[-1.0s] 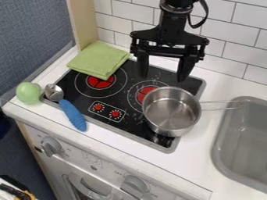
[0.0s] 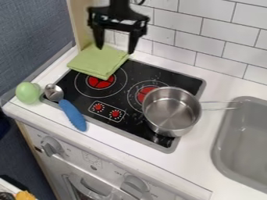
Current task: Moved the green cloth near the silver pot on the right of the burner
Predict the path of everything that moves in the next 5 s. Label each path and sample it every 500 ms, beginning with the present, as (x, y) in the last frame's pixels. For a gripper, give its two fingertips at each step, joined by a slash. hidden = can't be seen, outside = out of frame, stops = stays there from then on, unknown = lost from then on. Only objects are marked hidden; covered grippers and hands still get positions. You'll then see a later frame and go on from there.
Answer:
green cloth: (99, 60) (99, 60) (99, 61) (99, 64) (108, 69) (131, 73) (151, 76) (149, 75) stops
black robot gripper: (100, 49)/(131, 53) (89, 54)/(117, 57) (82, 59)/(107, 61) (81, 66)/(106, 67) (91, 71)/(117, 71) (115, 75)/(141, 76) (134, 78)/(161, 80) (128, 74)/(155, 75) (128, 60)/(156, 61) (102, 54)/(132, 58) (76, 46)/(106, 50)

